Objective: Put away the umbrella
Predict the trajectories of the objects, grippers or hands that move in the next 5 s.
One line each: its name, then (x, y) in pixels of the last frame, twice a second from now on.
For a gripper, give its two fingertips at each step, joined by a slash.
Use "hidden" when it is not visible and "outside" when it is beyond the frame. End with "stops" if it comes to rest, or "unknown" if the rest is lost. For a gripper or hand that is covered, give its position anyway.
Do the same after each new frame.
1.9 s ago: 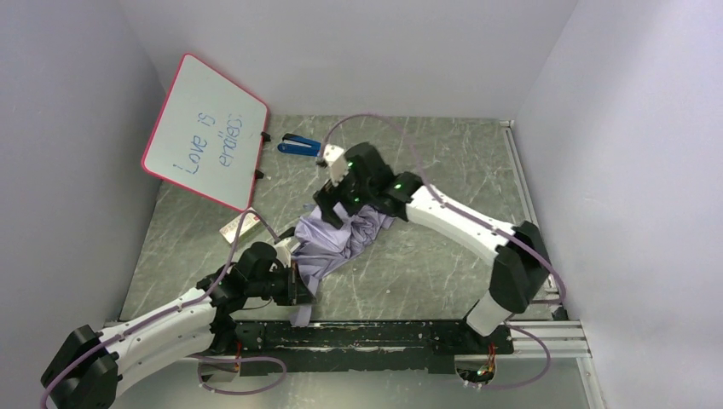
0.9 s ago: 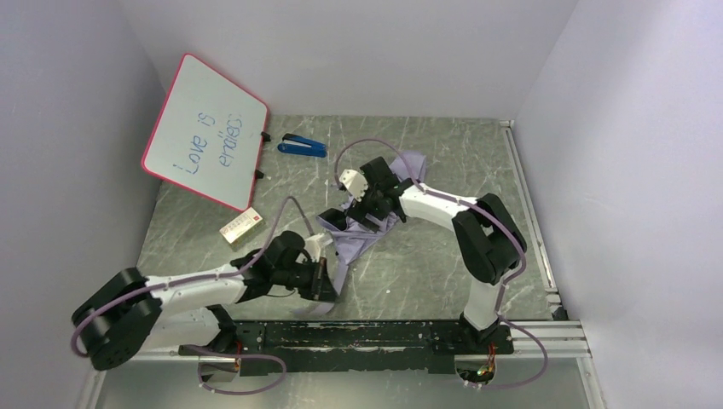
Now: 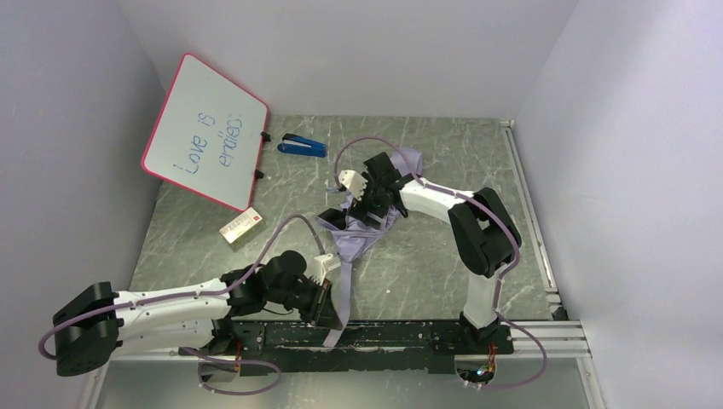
robot's left gripper: (341, 326)/(342, 327) (326, 318)/(335, 323) (323, 273)/(339, 279) (293, 216)/(323, 216) (291, 206)/(311, 206) (317, 179)/(329, 180) (331, 177)/(341, 178) (338, 188)/(346, 190) (329, 189)/(339, 191) (309, 180)/(324, 183) (301, 191)/(320, 197)
robot's right gripper: (366, 223)/(375, 199) (365, 223)/(375, 199) (362, 213)/(377, 189) (367, 192)/(393, 175) (389, 160)/(422, 157) (413, 177)/(440, 182) (404, 210)/(428, 218) (398, 199)/(421, 205) (407, 187)/(434, 189) (389, 139)/(415, 131) (366, 156)/(376, 137)

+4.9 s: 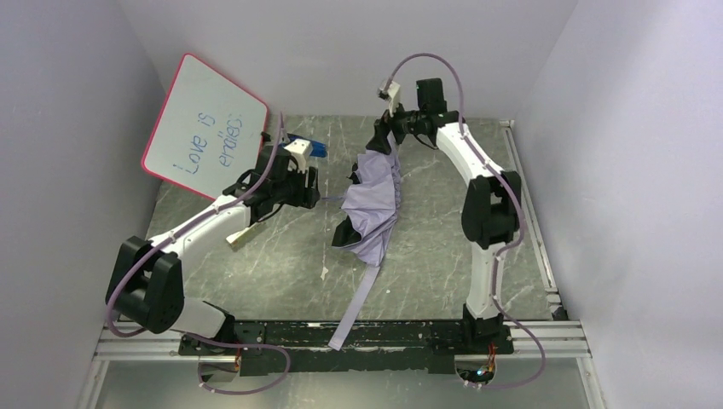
lavender folding umbrella: (371, 203) (370, 209) (371, 211) (372, 211) (363, 219) (359, 225) stops
robot's left gripper: (301, 191)/(320, 196) (302, 192)/(320, 197) (302, 190)/(322, 197) (309, 150)/(326, 165) (327, 166)/(334, 187) (346, 182)/(351, 204) (355, 214)/(358, 236) (355, 221)/(358, 243) (354, 228)/(355, 240) (353, 226)/(354, 237) (351, 222)/(352, 234)
robot's right gripper: (366, 147)/(377, 128) (370, 213)/(377, 196) (369, 225)/(379, 203) (373, 217)/(377, 205) (359, 236)/(360, 224) (360, 237)/(361, 226) (360, 238)/(361, 227) (360, 240)/(361, 229) (358, 242)/(362, 224) (360, 240)/(367, 213) (374, 227)/(396, 210)

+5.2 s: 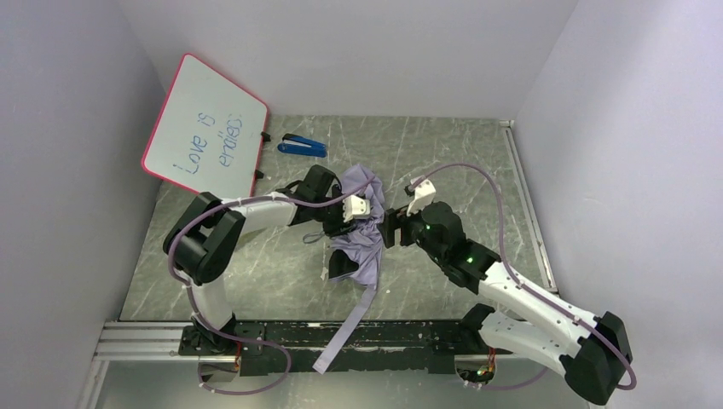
lavender folding umbrella: (358, 228) (358, 228) (358, 228) (357, 230) (357, 234) (356, 238) (355, 239) (352, 241) (348, 242) stops
robot's left gripper: (351, 221)/(351, 233) (351, 220)/(350, 232) (349, 224)/(348, 236) (352, 225)/(349, 236) (352, 225)/(349, 236) (351, 226)/(349, 236) (348, 212)/(349, 240) (313, 203)/(330, 232) (283, 168)/(311, 185) (311, 169)/(331, 194) (337, 187)/(343, 216)
robot's right gripper: (378, 224)/(404, 213) (399, 200)/(425, 198) (376, 176)/(400, 171) (364, 189)/(383, 181) (359, 238)/(376, 227) (359, 242)/(371, 231) (361, 241)/(370, 232) (361, 238)/(369, 228) (361, 243)/(365, 231) (366, 246)/(367, 235) (368, 245)/(368, 235)

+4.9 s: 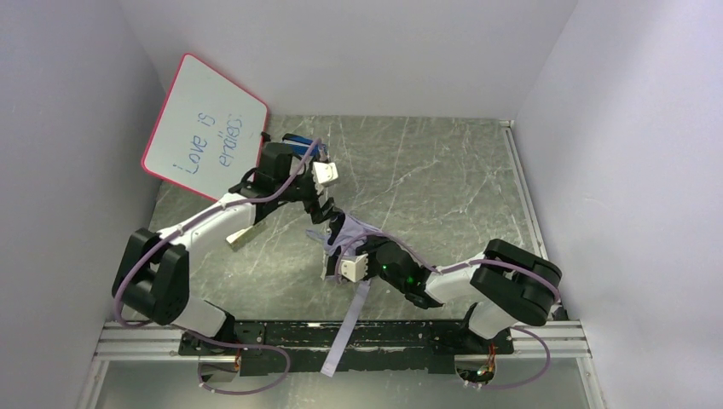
robot's left gripper: (335, 183)/(343, 212) (350, 212)/(349, 237) (356, 234)/(353, 258) (357, 239)/(354, 263) (356, 244)/(354, 258) (355, 242)/(354, 256) (355, 240)/(354, 255) (350, 234)/(351, 248) stops
robot's right gripper: (368, 245)/(368, 235) (368, 245)/(368, 235) (368, 245)/(368, 236) (368, 246)/(368, 237) (370, 247)/(370, 233) (381, 252)/(384, 234) (386, 240)/(399, 225) (385, 242)/(402, 239) (368, 259)/(386, 256) (364, 264)/(380, 262) (360, 265)/(373, 263)

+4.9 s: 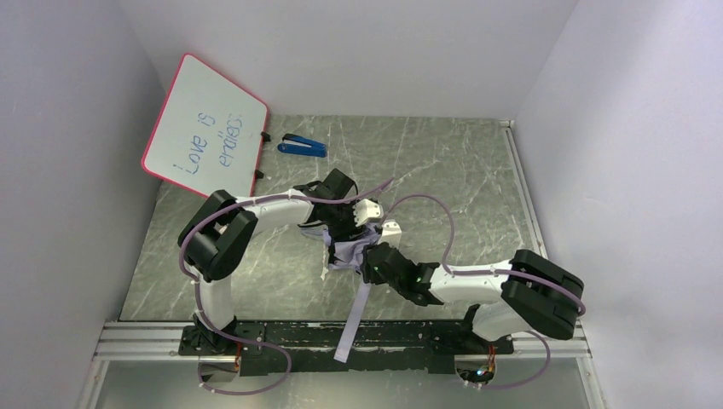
robot's right gripper: (361, 266)/(374, 263) (362, 263)/(371, 262) (365, 266)/(366, 266) (356, 277)/(356, 277) (354, 280)/(354, 280) (352, 292)/(359, 287) (381, 245)/(399, 242) (411, 213)/(433, 219) (382, 185)/(402, 178) (372, 213)/(377, 195) (366, 231)/(367, 211)

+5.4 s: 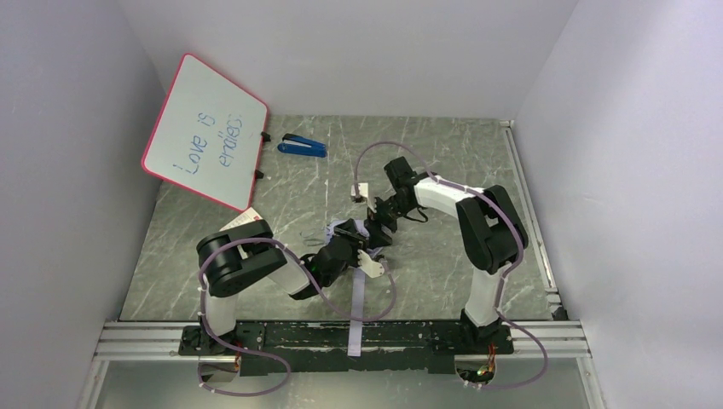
robot's left gripper: (354, 221)/(354, 233) (352, 220)/(352, 233) (343, 211)/(348, 235) (322, 202)/(339, 225) (287, 164)/(317, 181) (320, 168)/(337, 193) (343, 199)/(346, 223) (346, 217)/(343, 239) (347, 233)/(345, 248) stops
robot's right gripper: (368, 248)/(369, 228) (367, 243)/(368, 232) (367, 242)/(368, 230) (367, 239)/(369, 226) (366, 234)/(369, 220) (368, 237)/(371, 224) (371, 240)/(373, 228) (371, 240)/(373, 228) (371, 240)/(373, 228) (373, 244)/(376, 227) (377, 248)/(389, 227)

